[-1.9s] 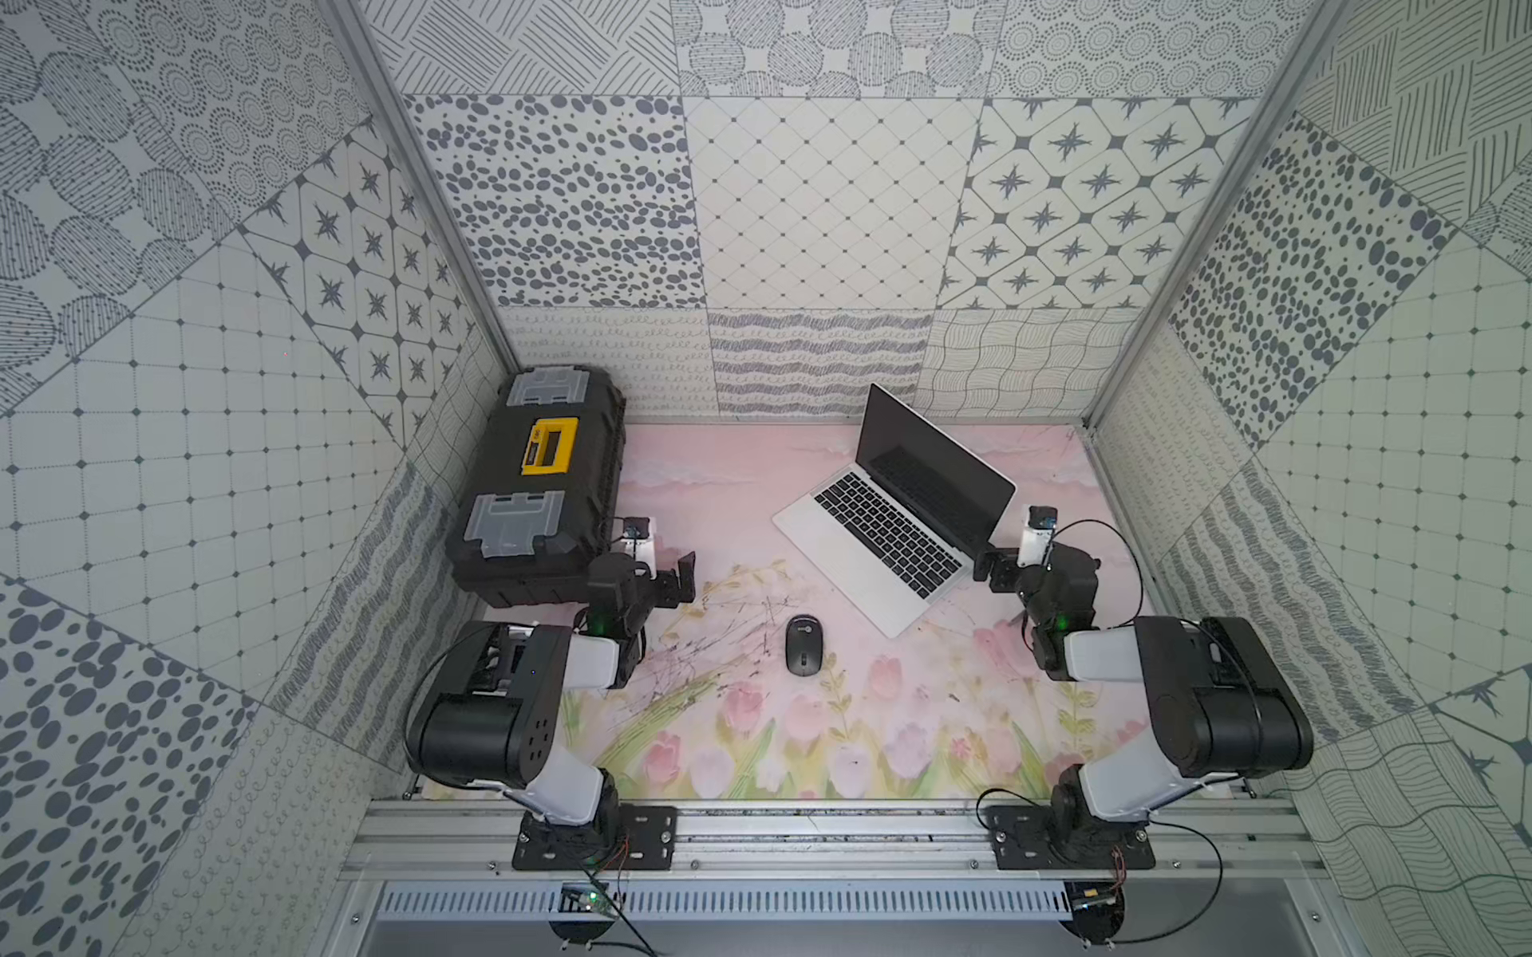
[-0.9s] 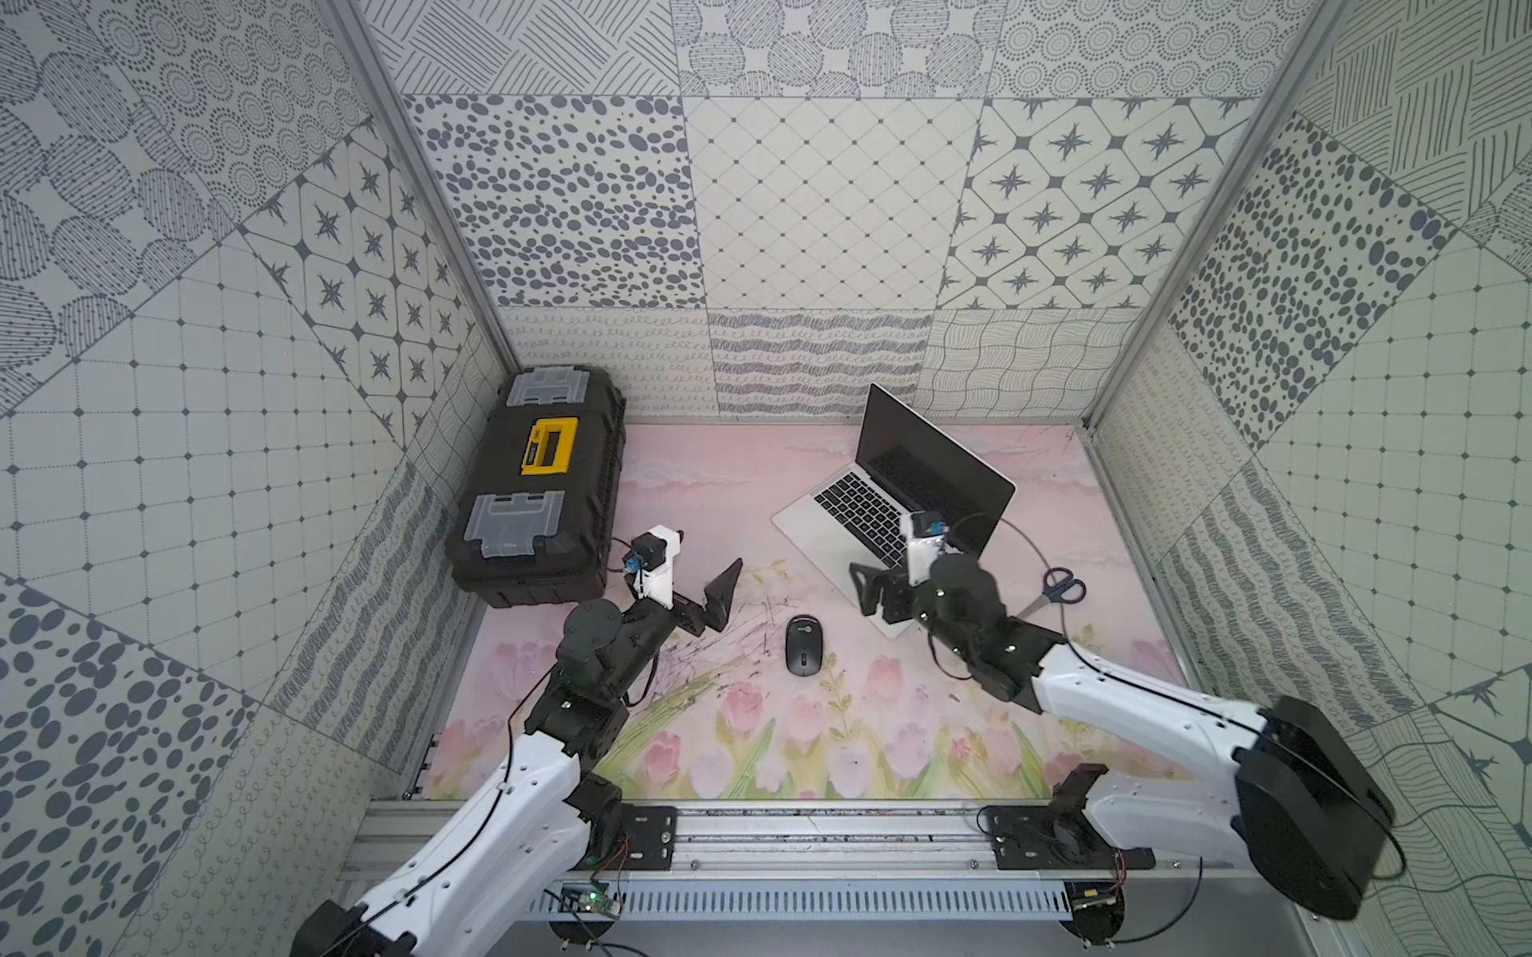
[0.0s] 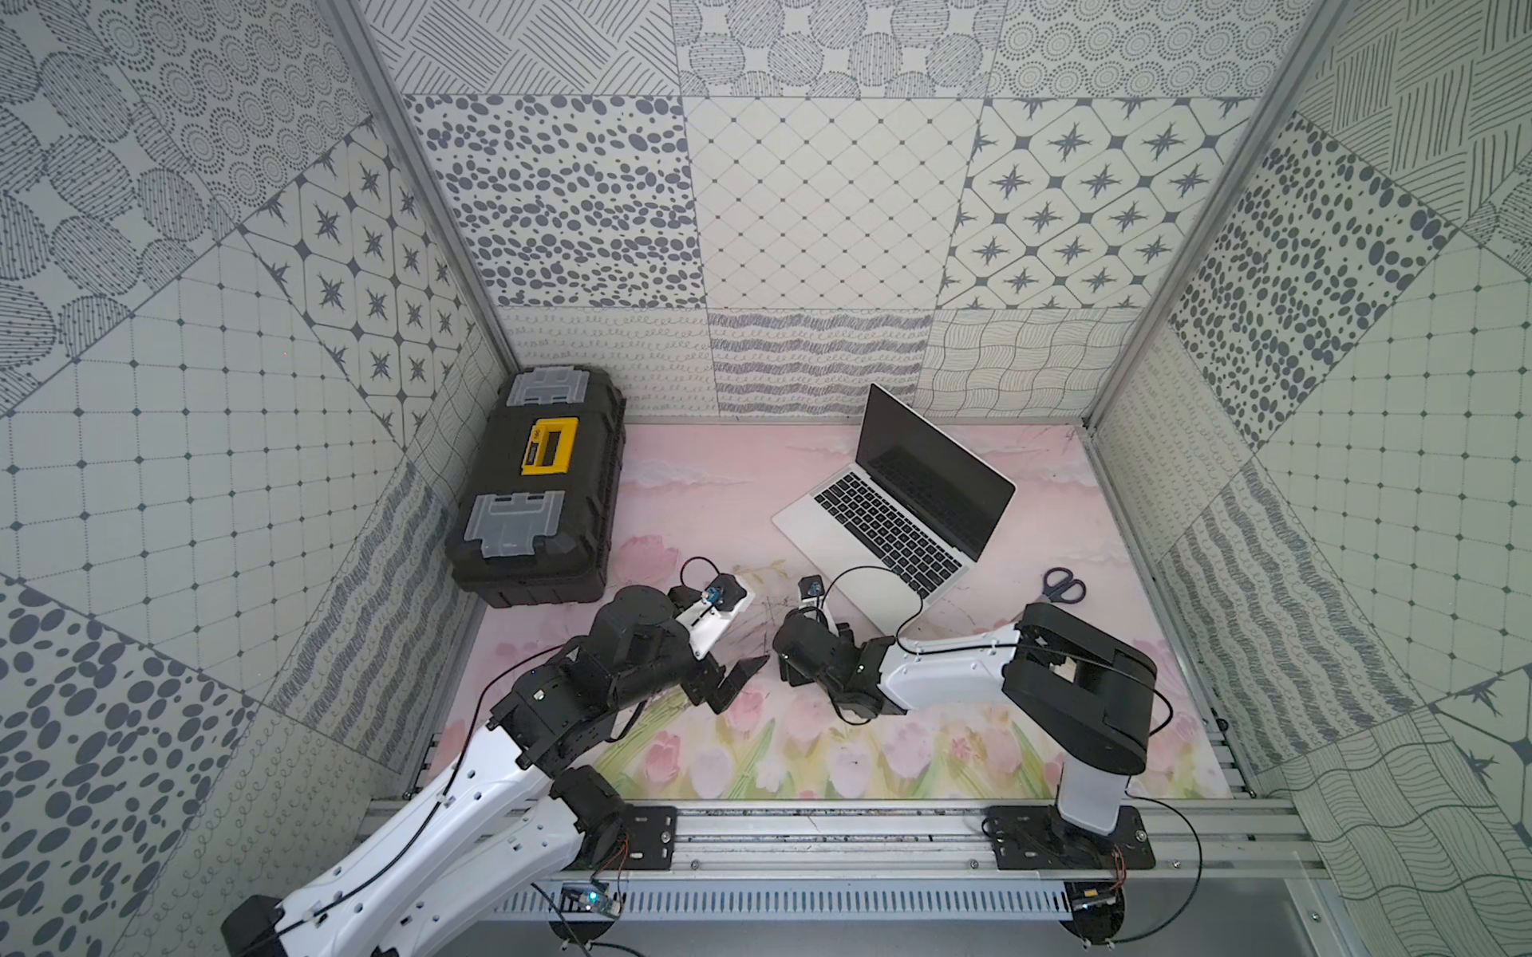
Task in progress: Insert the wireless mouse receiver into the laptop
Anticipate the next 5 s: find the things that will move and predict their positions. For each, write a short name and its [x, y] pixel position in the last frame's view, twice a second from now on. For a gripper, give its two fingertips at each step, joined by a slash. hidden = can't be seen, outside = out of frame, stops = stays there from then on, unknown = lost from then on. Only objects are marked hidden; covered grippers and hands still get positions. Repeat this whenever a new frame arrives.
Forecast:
black wireless mouse: hidden [838, 629] [843, 658] [841, 662] [839, 666] [823, 675] [827, 689] [832, 684] [833, 662] stops
black mouse battery cover: hidden hidden hidden hidden hidden hidden [812, 703] [813, 694] [814, 670] stops
robot's left gripper: [722, 601]/[765, 655] [783, 664]/[794, 741] [819, 655]/[819, 731] [836, 643]/[839, 696] [837, 665]/[838, 689] [823, 660]/[827, 681] [824, 678]/[828, 694] [816, 671]/[830, 703] [807, 673]/[829, 673] [819, 657]/[834, 651] [821, 656]/[834, 652]
robot's right gripper: [782, 641]/[821, 634] [822, 635]/[848, 636] [832, 665]/[850, 667] [830, 686]/[847, 688] [831, 684]/[849, 687] [843, 688]/[860, 665] [830, 693]/[835, 678] [835, 687]/[838, 679] [836, 660]/[841, 656] stops

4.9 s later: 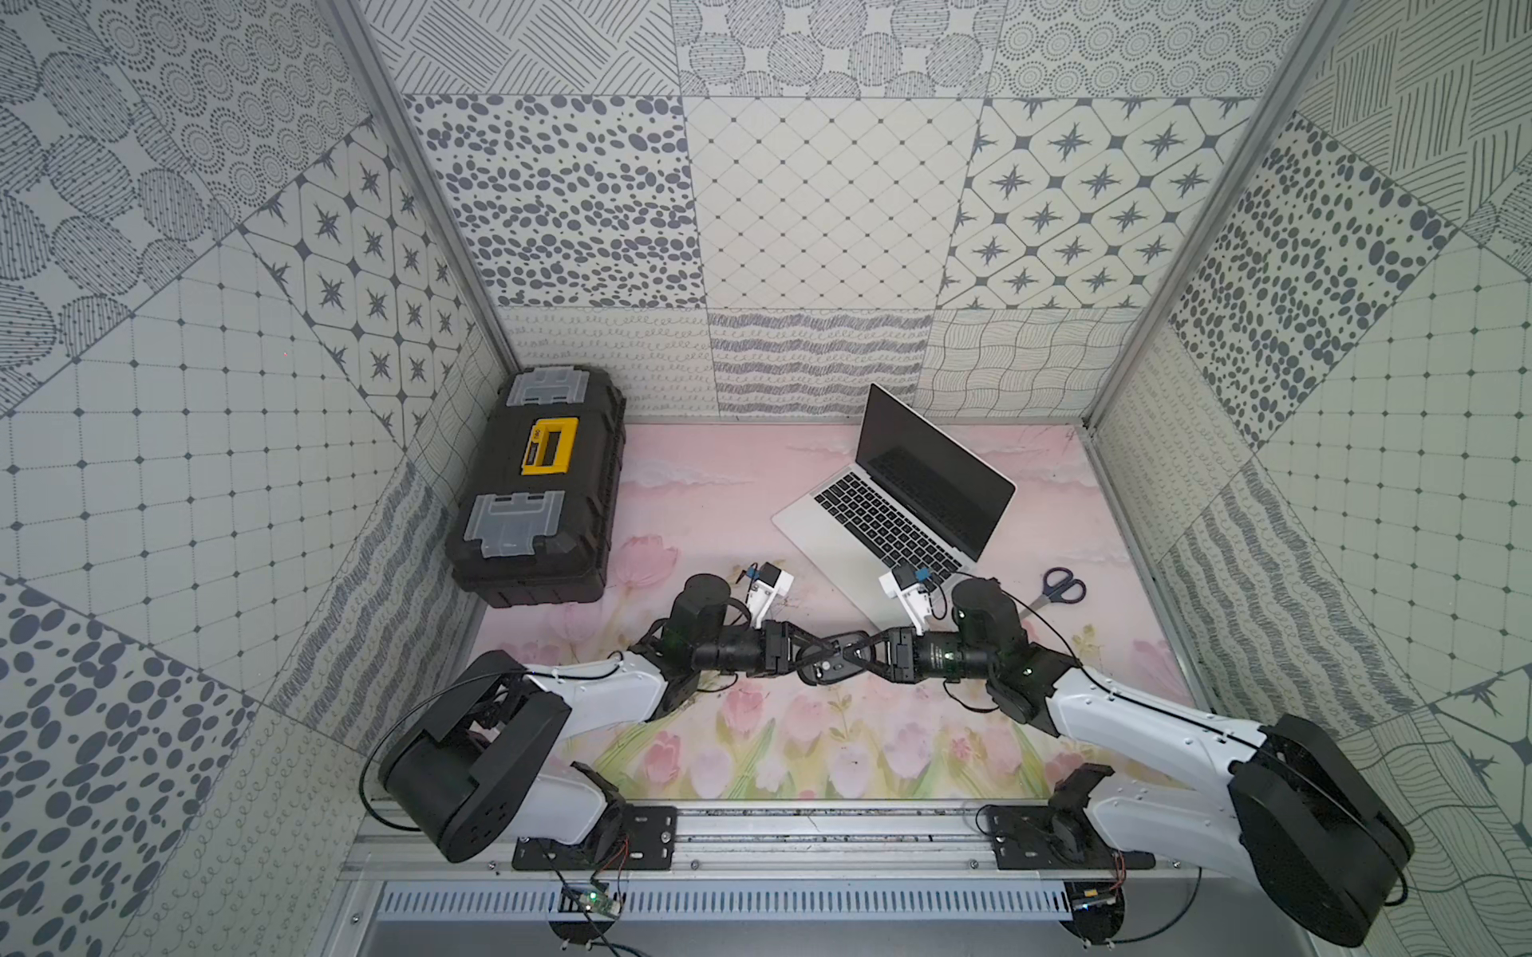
black wireless mouse: [835, 658] [847, 660] [845, 665] [842, 676] [845, 691] [834, 682] [817, 667] [812, 665] stops
black mouse battery cover: [814, 665] [816, 706] [816, 723] stops
robot's left gripper: [823, 655]/[833, 652] [810, 652]/[835, 650] [817, 627]/[843, 640] [830, 666]/[840, 675] [843, 696]/[847, 700] [831, 697]/[839, 699] [808, 672]/[822, 670] stops
robot's right gripper: [843, 655]/[849, 654] [851, 650]/[858, 649] [849, 660]/[854, 657] [850, 671]/[851, 667] [851, 682]/[852, 678] [848, 670]/[873, 644] [812, 699]/[840, 663] [812, 692]/[835, 662] stops

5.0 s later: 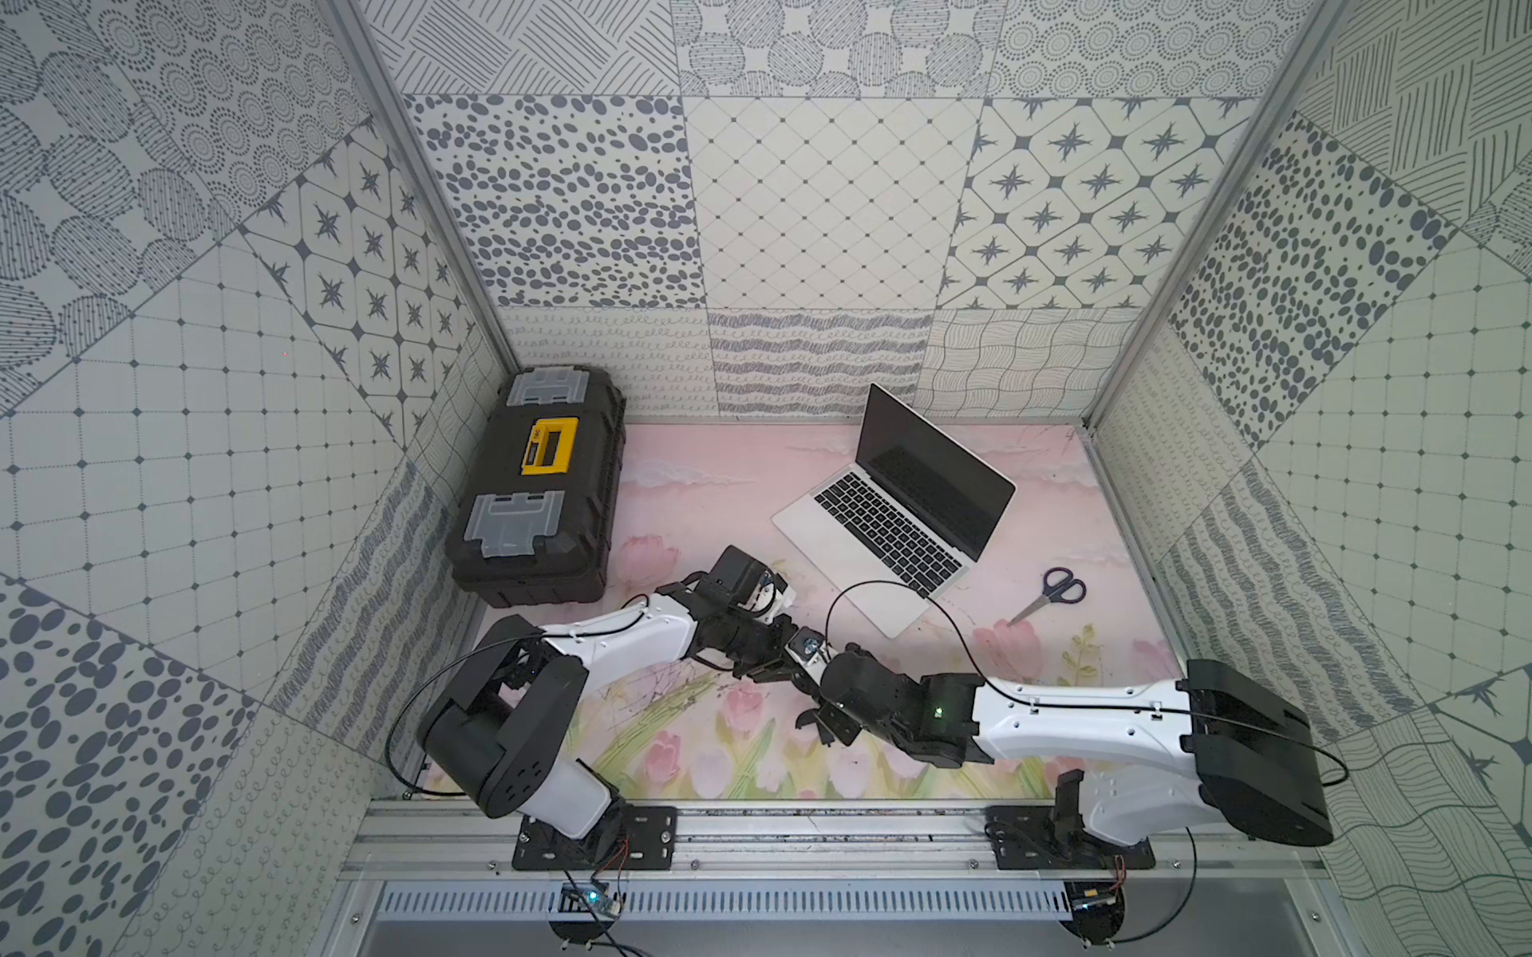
black wireless mouse: [807, 660] [814, 653] [795, 670] [784, 679] stops
silver laptop: [893, 510] [893, 510] [893, 510] [893, 510] [893, 510] [893, 510] [876, 512] [848, 510] stops
robot's left gripper: [805, 677]/[820, 671] [814, 671]/[828, 665] [795, 687]/[810, 680] [761, 692]/[799, 681] [789, 652]/[830, 647] [818, 632]/[856, 629] [813, 639]/[851, 636] [806, 641]/[844, 638] [814, 611]/[842, 610] [816, 592]/[832, 592] [818, 589]/[833, 590]
robot's right gripper: [813, 682]/[825, 667] [826, 670]/[835, 659] [843, 652]/[866, 634] [901, 612]/[954, 609] [958, 561]/[997, 579] [954, 517]/[988, 530] [921, 523]/[953, 530] [867, 546]/[901, 550] [892, 614]/[938, 620] [848, 715]/[885, 712] [840, 720]/[863, 719]

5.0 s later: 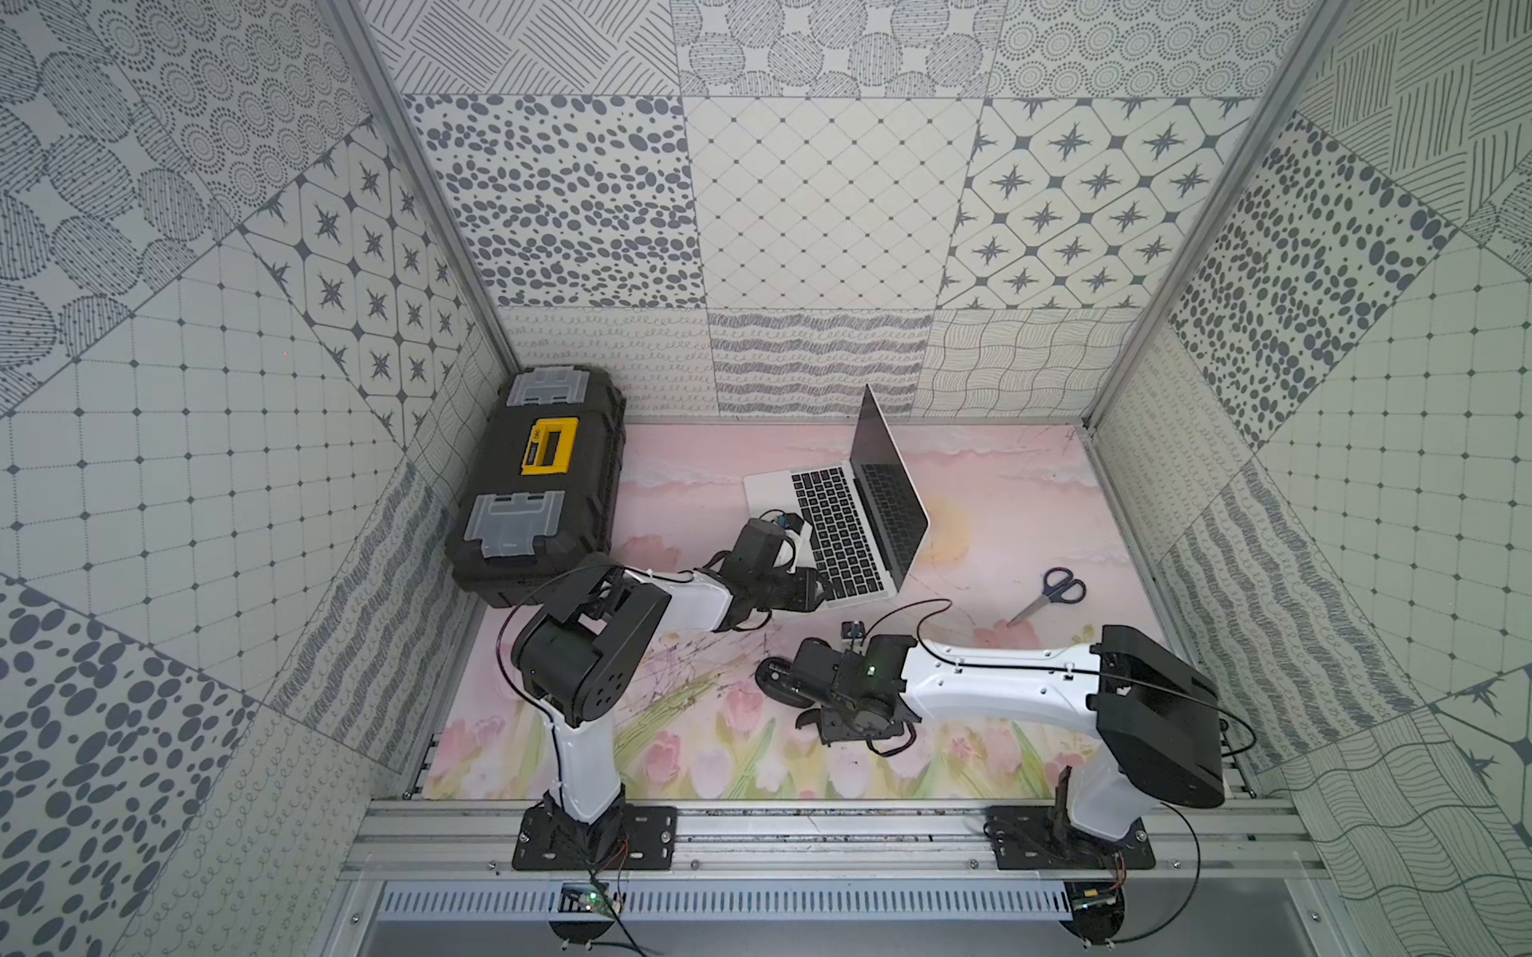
robot's left gripper: [818, 589]/[833, 590] [819, 589]/[833, 590] [821, 590]/[834, 591] [822, 590]/[834, 591] [825, 590]/[838, 592] [827, 591]/[839, 592] [828, 590]/[840, 591] [829, 590]/[841, 591] [828, 589]/[839, 590] [825, 587]/[835, 587] [848, 579]/[856, 579]
robot's right gripper: [840, 720]/[863, 719] [844, 719]/[862, 718] [845, 722]/[860, 722] [845, 721]/[860, 721] [852, 713]/[869, 714] [847, 707]/[867, 708] [854, 715]/[873, 713] [854, 715]/[867, 713] [865, 690]/[875, 687] [871, 632]/[879, 629] [869, 615]/[877, 611]

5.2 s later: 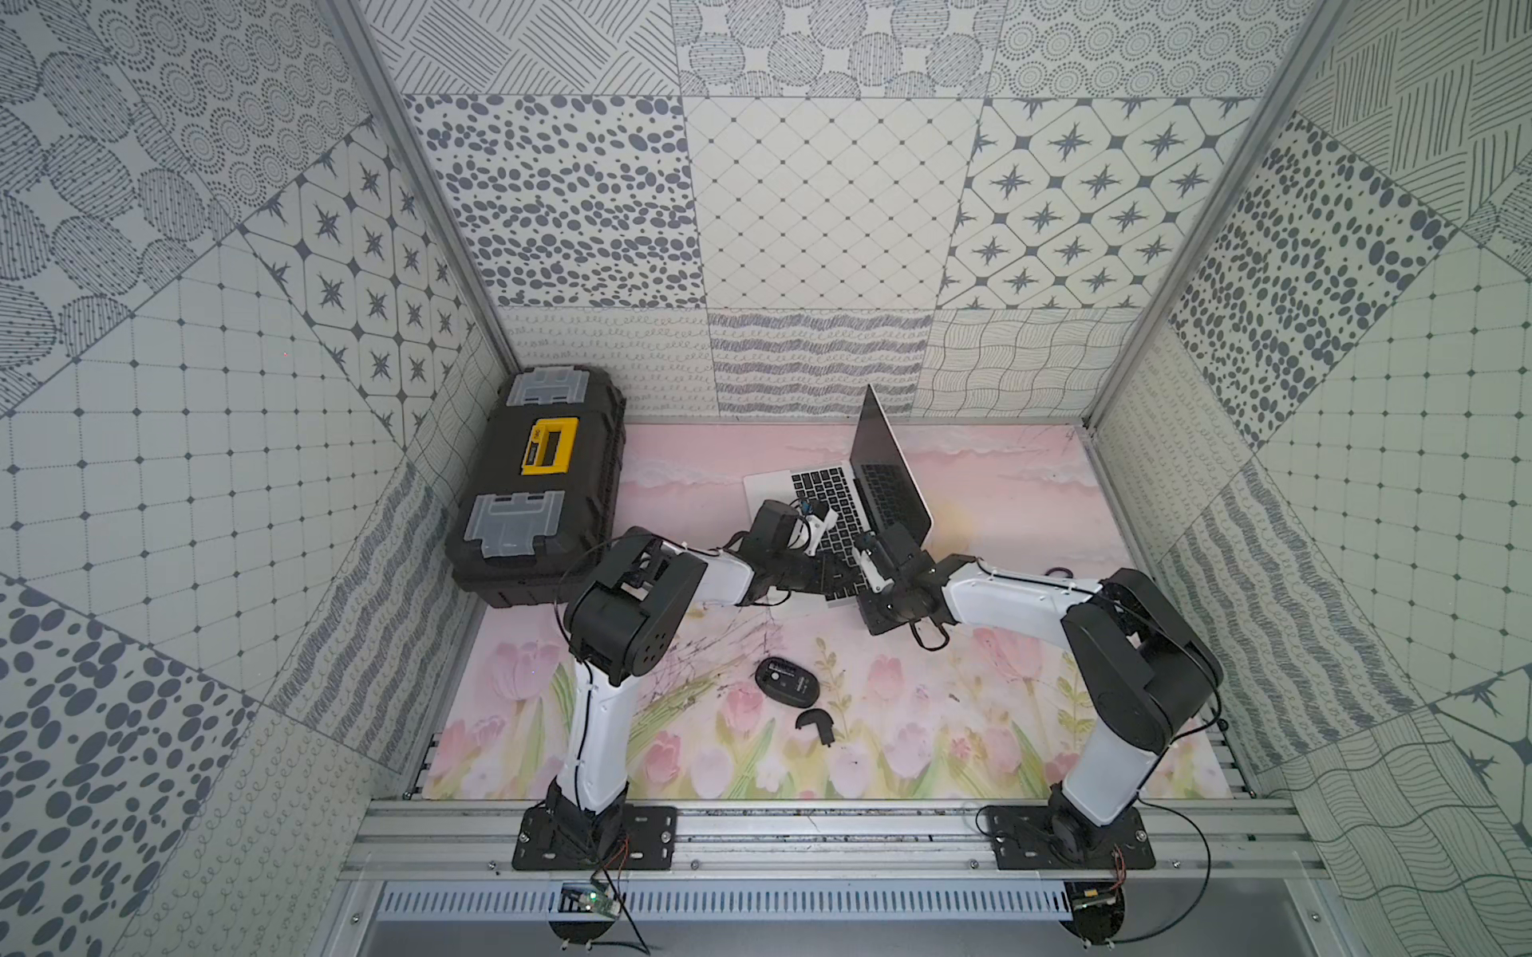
robot's right gripper: [869, 611]/[878, 608] [869, 611]/[879, 608] [870, 609]/[879, 608] [871, 609]/[880, 607] [878, 600]/[887, 599] [875, 587]/[883, 585] stops

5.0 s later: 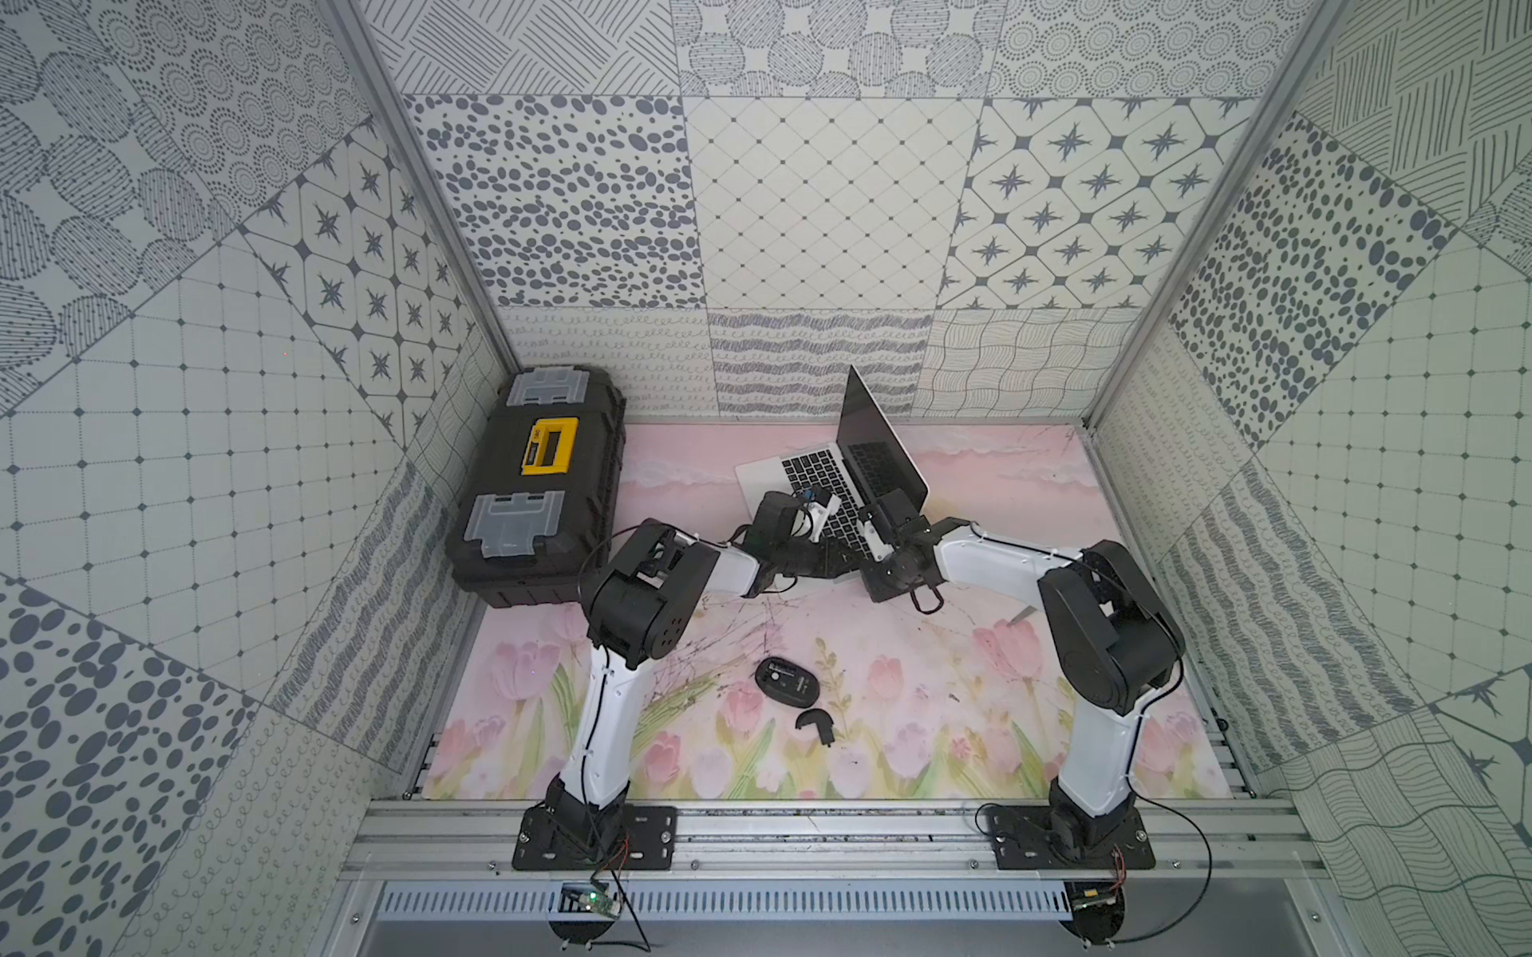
robot's right gripper: [874, 584]/[882, 581] [873, 582]/[881, 579] [873, 581]/[882, 579] [871, 583]/[879, 580] [873, 579]/[881, 576] [874, 576]/[882, 574] [867, 575]/[887, 568] [856, 558]/[896, 558] [859, 571]/[885, 586] [860, 561]/[875, 571] [868, 554]/[895, 569]

